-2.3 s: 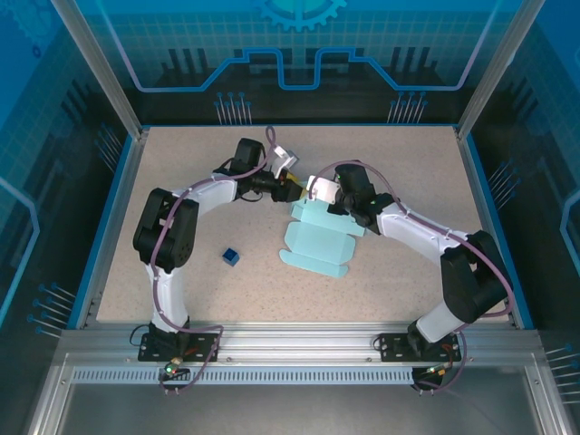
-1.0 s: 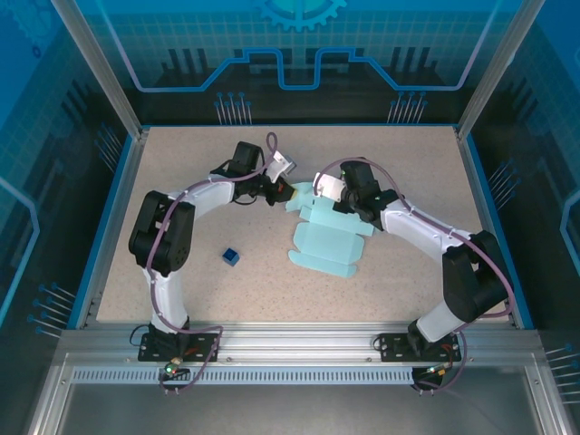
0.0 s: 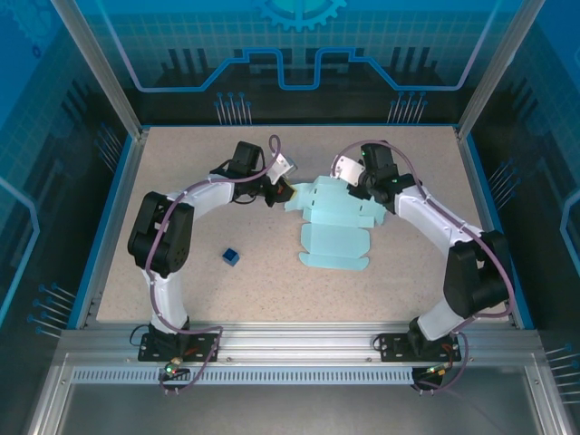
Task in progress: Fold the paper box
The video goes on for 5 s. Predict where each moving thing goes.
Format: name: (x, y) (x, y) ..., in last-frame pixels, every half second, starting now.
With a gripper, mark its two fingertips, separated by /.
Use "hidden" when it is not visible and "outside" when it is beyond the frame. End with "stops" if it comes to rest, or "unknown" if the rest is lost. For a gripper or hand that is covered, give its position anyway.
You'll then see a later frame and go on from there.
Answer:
robot's left gripper: (295, 193)/(295, 193) (295, 193)/(295, 193) (294, 191)/(295, 193) (277, 178)/(286, 187) (287, 186)/(295, 192) (298, 194)/(303, 201) (303, 198)/(307, 203) (305, 202)/(311, 208) (306, 205)/(312, 210) stops
robot's right gripper: (353, 181)/(358, 170) (354, 184)/(356, 178) (352, 184)/(352, 184) (357, 184)/(357, 184) (357, 184)/(357, 184) (354, 186)/(354, 185) (353, 190)/(353, 189) (353, 191)/(353, 191) stops

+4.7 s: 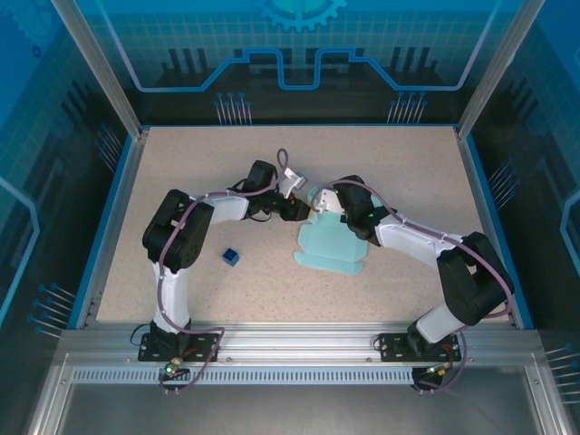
light blue paper box: (336, 229) (336, 229) (336, 228) (333, 226) (331, 226) (331, 227) (326, 226) (324, 226) stops
robot's left gripper: (307, 207)/(313, 212) (310, 209)/(317, 214) (309, 206)/(318, 213) (306, 204)/(317, 210) (308, 193)/(319, 200) (305, 201)/(314, 207) (304, 200)/(311, 203) (304, 199)/(312, 201) (303, 197)/(313, 202) (307, 197)/(312, 199) (308, 197)/(311, 198)
robot's right gripper: (353, 194)/(353, 194) (352, 195)/(352, 195) (353, 197)/(353, 196) (352, 197)/(352, 197) (349, 201)/(350, 201) (350, 201)/(350, 201) (346, 203)/(346, 203) stops

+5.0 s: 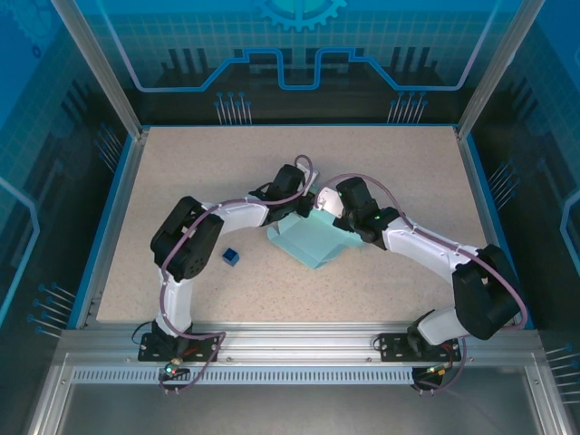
robot's left gripper: (308, 196)/(311, 198) (299, 202)/(311, 209) (301, 207)/(313, 213) (303, 209)/(313, 216) (304, 211)/(314, 217) (306, 207)/(311, 210) (306, 205)/(308, 207) (300, 200)/(302, 200) (305, 206)/(306, 207) stops
robot's right gripper: (343, 204)/(343, 204) (346, 207)/(346, 206) (347, 207)/(347, 206) (346, 206)/(346, 206) (346, 206)/(346, 206) (345, 206)/(345, 206) (343, 206)/(343, 206) (347, 216)/(347, 215) (340, 200)/(349, 185) (340, 203)/(344, 196) (342, 198)/(343, 197)

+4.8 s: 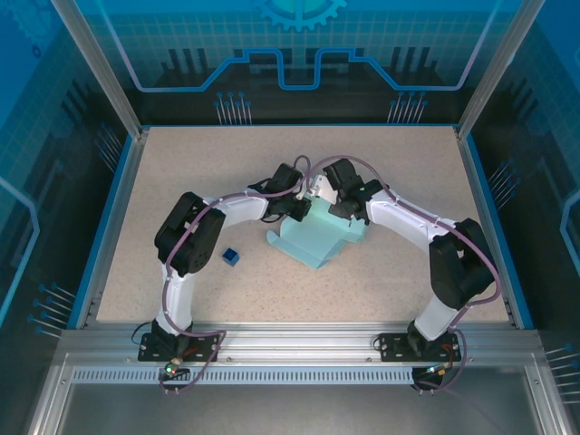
robot's left gripper: (304, 207)/(306, 208) (300, 207)/(302, 208) (295, 204)/(305, 207) (296, 197)/(309, 202) (302, 192)/(309, 195) (304, 194)/(307, 195) (299, 193)/(310, 197) (293, 191)/(306, 197) (298, 197)/(305, 201) stops

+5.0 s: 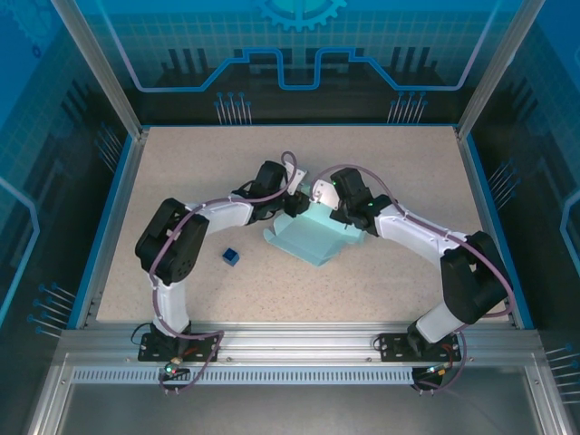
robot's left gripper: (302, 197)/(309, 201) (293, 198)/(308, 204) (286, 166)/(302, 167) (287, 183)/(301, 182) (289, 187)/(300, 185) (289, 187)/(300, 186) (275, 178)/(290, 178) (289, 196)/(302, 202) (298, 198)/(303, 201) (299, 198)/(301, 199) (288, 189)/(290, 190)
robot's right gripper: (340, 198)/(340, 198) (339, 195)/(340, 195) (336, 191)/(336, 191) (331, 192)/(331, 191) (333, 195)/(333, 195) (332, 196)/(332, 196) (336, 192)/(336, 192) (338, 196)/(338, 195) (337, 198)/(337, 198) (339, 200)/(339, 199) (322, 201)/(337, 182)

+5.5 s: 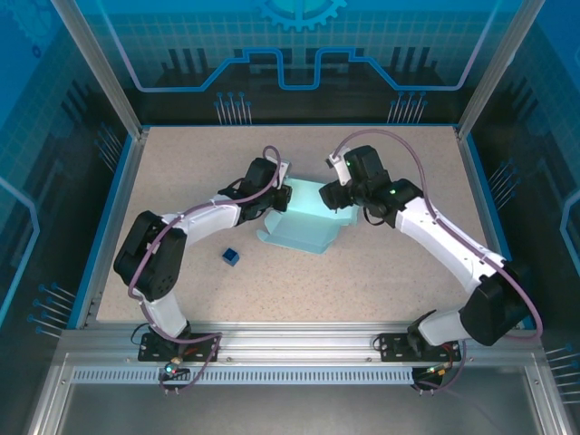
robot's right gripper: (327, 191)/(348, 179) (325, 204)/(344, 198) (318, 197)/(334, 194) (335, 216)/(355, 215) (331, 220)/(351, 223) (331, 214)/(349, 219) (322, 207)/(336, 210) (329, 205)/(345, 205) (369, 204)/(381, 204) (352, 212)/(361, 212) (342, 205)/(351, 204)

